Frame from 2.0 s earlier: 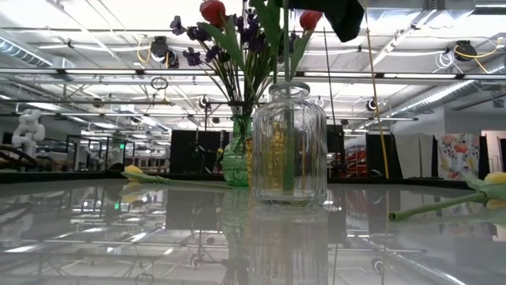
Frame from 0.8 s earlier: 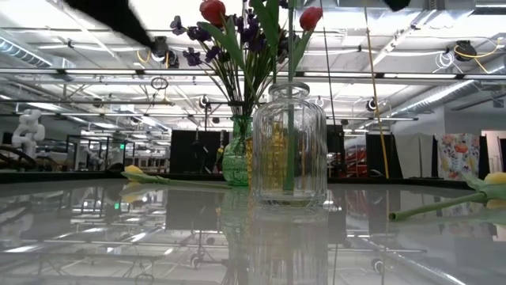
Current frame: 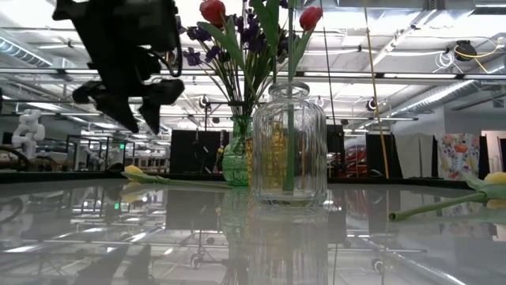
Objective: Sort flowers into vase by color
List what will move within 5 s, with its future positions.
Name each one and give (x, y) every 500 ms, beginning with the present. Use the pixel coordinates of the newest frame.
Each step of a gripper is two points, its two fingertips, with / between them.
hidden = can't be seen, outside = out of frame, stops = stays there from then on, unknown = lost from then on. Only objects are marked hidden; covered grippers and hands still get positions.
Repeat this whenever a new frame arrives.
yellow tulip: (164, 179) (164, 179) (164, 179) (164, 179) (155, 173) (141, 162) (125, 128) (107, 59) hidden hidden hidden
robot's left gripper: (136, 130)/(155, 132) (144, 153)/(166, 151) (148, 171)/(169, 170) (147, 178)/(168, 178) (143, 177)/(149, 177) (129, 166)/(129, 166) (107, 141)/(108, 141) (56, 42)/(56, 42) outside outside outside

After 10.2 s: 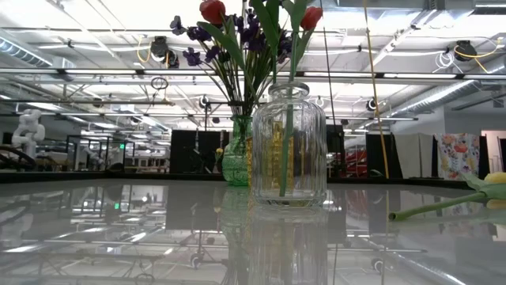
yellow tulip: hidden hidden hidden (287, 28) (290, 40) (291, 55) (287, 63) (283, 70) stops
yellow tulip: (470, 197) (470, 197) (470, 197) (470, 197) (470, 197) (470, 197) (470, 197) (470, 197) (470, 197) (468, 194) (458, 178)
robot's right gripper: outside outside outside outside outside outside outside outside outside/(489, 127) (491, 178)/(458, 171) (497, 204)/(469, 197)

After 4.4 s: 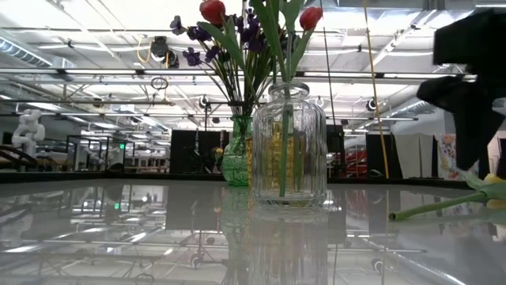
yellow tulip: (470, 197) (460, 181) (450, 165) (443, 153) hidden hidden hidden hidden hidden hidden hidden
robot's right gripper: (498, 175)/(462, 167) (496, 197)/(468, 190) (495, 205)/(493, 204) outside outside outside outside outside outside outside outside

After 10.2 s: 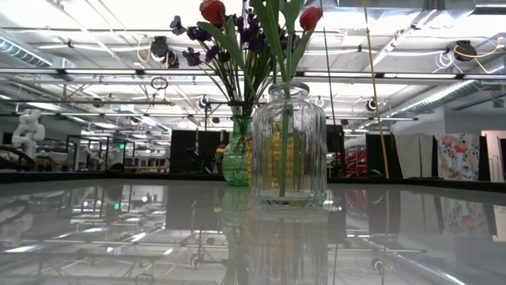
yellow tulip: hidden hidden hidden hidden (291, 36) (295, 44) (300, 51) (304, 59) (305, 71) stops
robot's left gripper: outside outside outside (165, 0)/outside (171, 13)/outside (171, 13)/outside (173, 14)/outside (173, 15)/outside (175, 14)/outside outside outside

